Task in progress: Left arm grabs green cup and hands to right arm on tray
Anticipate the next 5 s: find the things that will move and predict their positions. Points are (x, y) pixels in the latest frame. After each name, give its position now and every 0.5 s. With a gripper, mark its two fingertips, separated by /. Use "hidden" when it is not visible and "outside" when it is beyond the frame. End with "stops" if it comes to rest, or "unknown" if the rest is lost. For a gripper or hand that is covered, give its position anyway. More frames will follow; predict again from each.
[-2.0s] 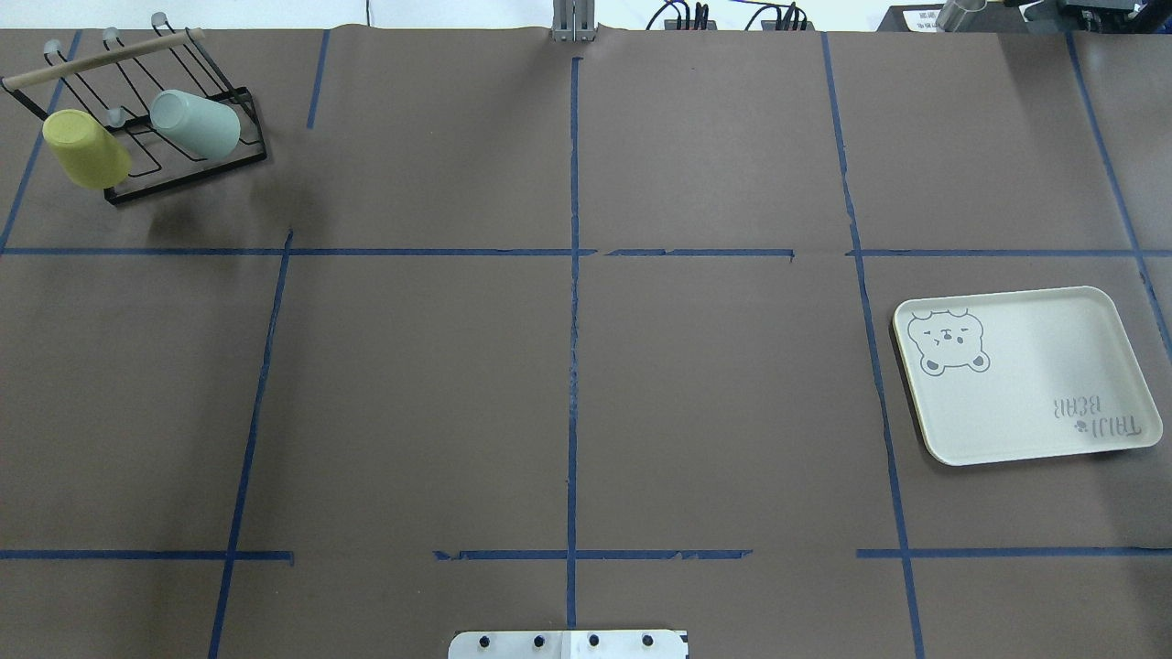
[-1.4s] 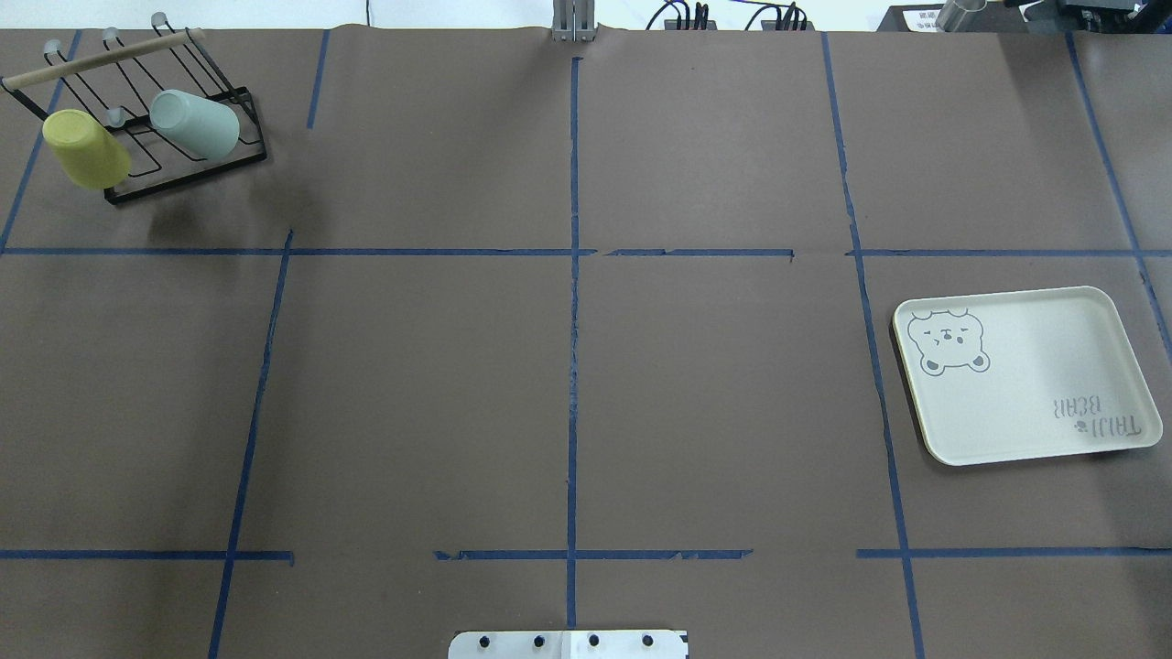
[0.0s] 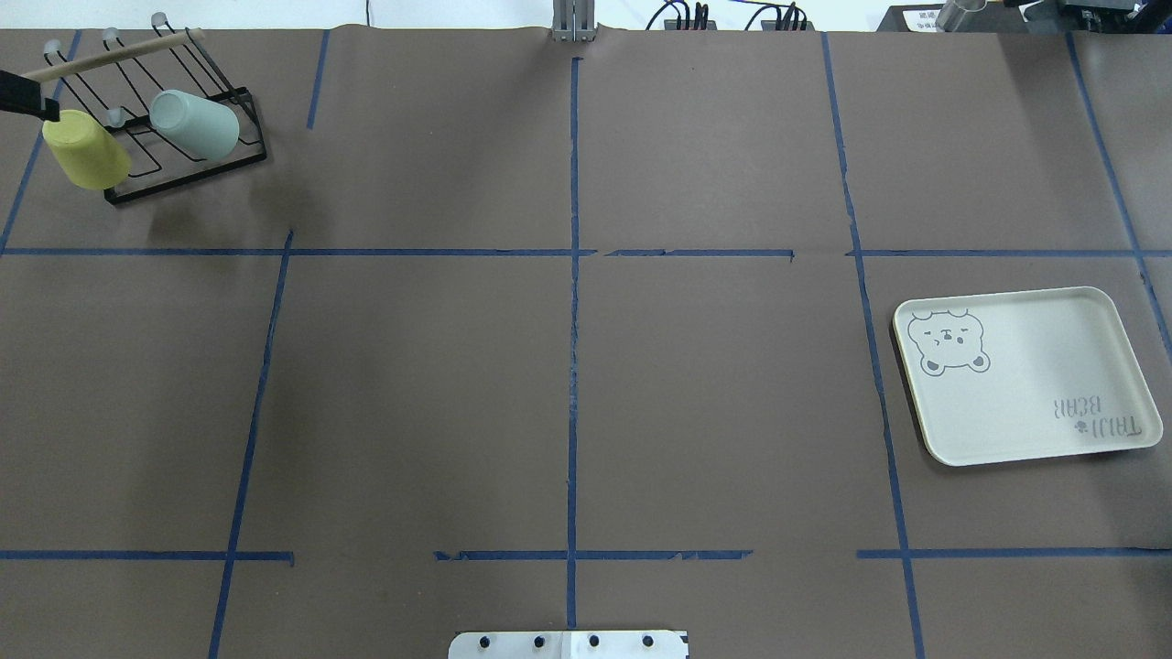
pale green cup: (194, 123) (194, 123) (194, 123) (194, 123) (194, 123) (194, 123) (194, 123) (194, 123) (194, 123) (194, 118) (181, 96)
robot's left gripper: outside/(55, 113) (75, 66)/(147, 57) (133, 73)/(200, 65) (137, 91)/(201, 83) (146, 108)/(209, 101) (149, 114)/(212, 108) (151, 115)/(214, 109) (154, 113)/(217, 107) (158, 113)/(215, 108) (164, 109)/(209, 106) (137, 73)/(186, 73)

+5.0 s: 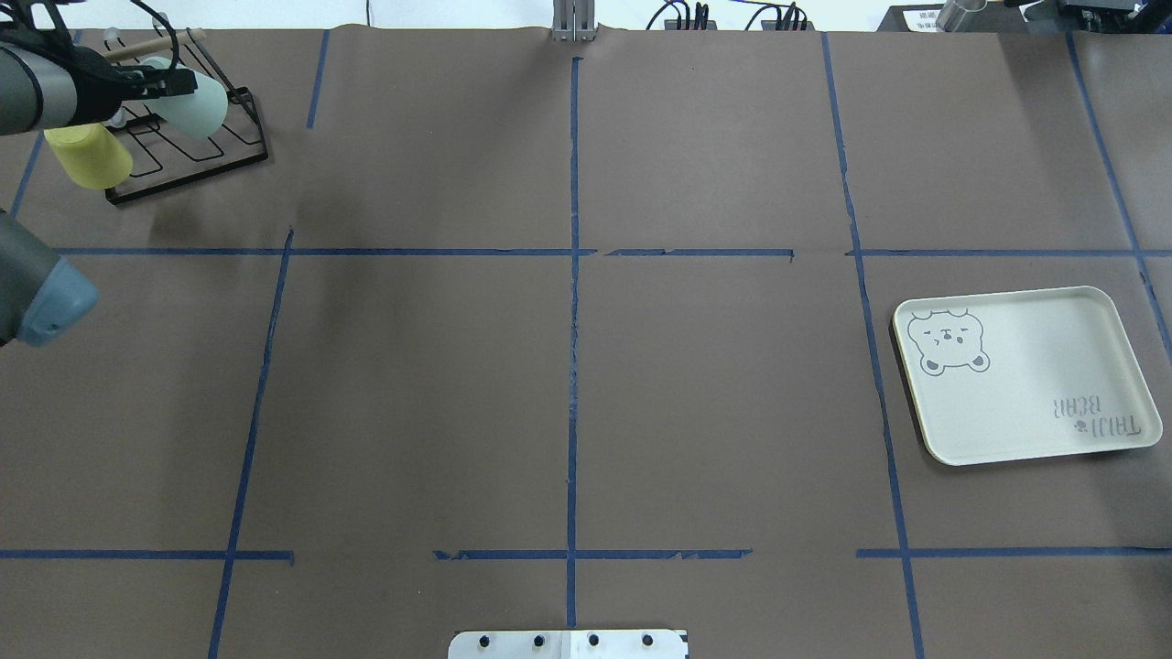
pale green cup: (185, 99) (126, 60) (172, 79) (299, 128) (408, 172) (460, 194) (492, 216) (519, 259) (543, 296) (568, 323) (593, 349)
robot's left gripper: (142, 78)/(190, 78) (60, 22)/(118, 23) (122, 61)/(174, 48) (271, 123)/(309, 94) (389, 180)/(418, 139) (432, 206)/(453, 157) (461, 226)/(476, 173) (490, 266)/(502, 214) (517, 301)/(530, 251) (553, 340)/(569, 293) (563, 349)/(581, 302)
robot's right gripper: outside outside outside outside (1126, 194)/(1169, 205) (992, 149)/(1023, 179) (872, 175)/(881, 217) (728, 266)/(723, 308) (674, 297)/(672, 342) (667, 297)/(665, 343) (654, 290)/(652, 339)

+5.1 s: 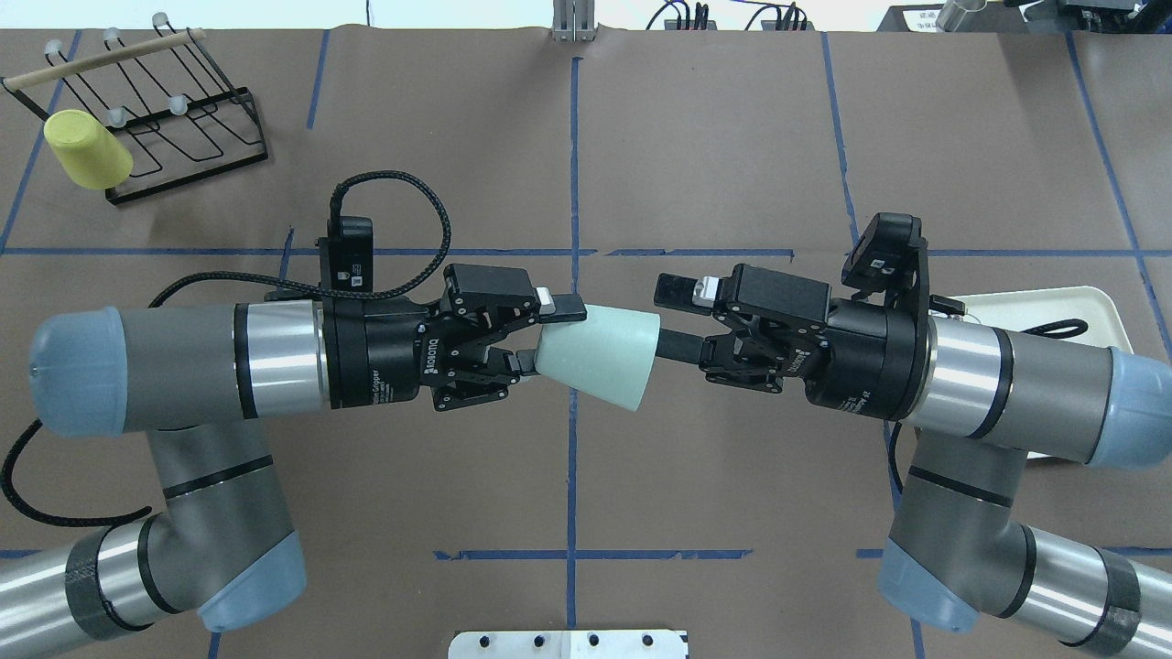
pale green cup: (599, 355) (622, 372) (628, 373) (628, 373) (627, 372) (626, 368) (626, 362) (640, 347) (704, 318) (833, 300) (962, 282)
robot's left gripper: (566, 354)/(584, 307) (587, 377)/(606, 331) (592, 378)/(611, 331) (591, 377)/(610, 330) (590, 376)/(610, 329) (590, 375)/(609, 328) (568, 366)/(594, 299) (535, 306)/(559, 239) (445, 250)/(483, 201) (293, 202)/(345, 170) (110, 195)/(171, 192)
robot's right gripper: (653, 290)/(651, 338) (648, 289)/(648, 338) (648, 294)/(648, 342) (648, 304)/(648, 348) (635, 321)/(637, 347) (629, 333)/(630, 341) (627, 340)/(627, 342) (628, 338)/(628, 340) (682, 288)/(684, 290) (772, 254)/(774, 256) (898, 258)/(901, 259)

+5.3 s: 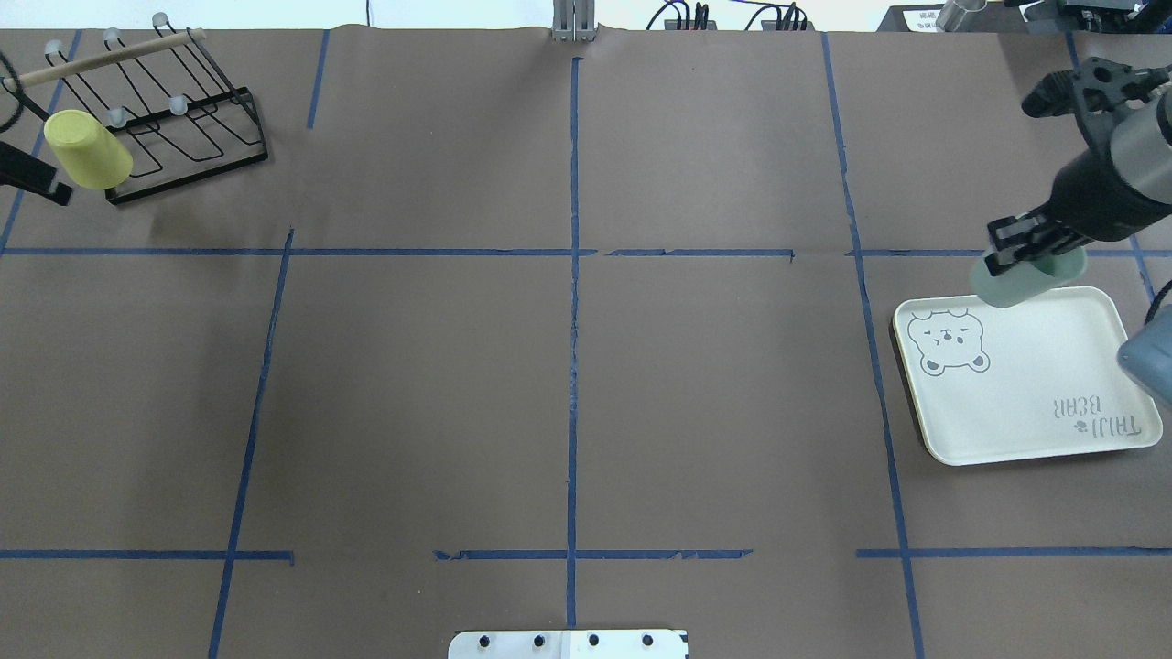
pale green cup: (1027, 273) (1073, 287) (1119, 301) (1150, 317) (1104, 341) (1061, 362) (1044, 366) stops
robot's left gripper: outside/(62, 201) outside outside outside outside outside outside outside outside outside outside
robot's right gripper: (991, 270)/(994, 269) (1144, 313)/(1147, 312) (1161, 322)/(1165, 321) (1132, 310)/(1135, 309) (1063, 333)/(1066, 333) (1034, 359)/(1039, 358) (1009, 360)/(1054, 352) (1054, 335)/(1125, 321) outside outside outside

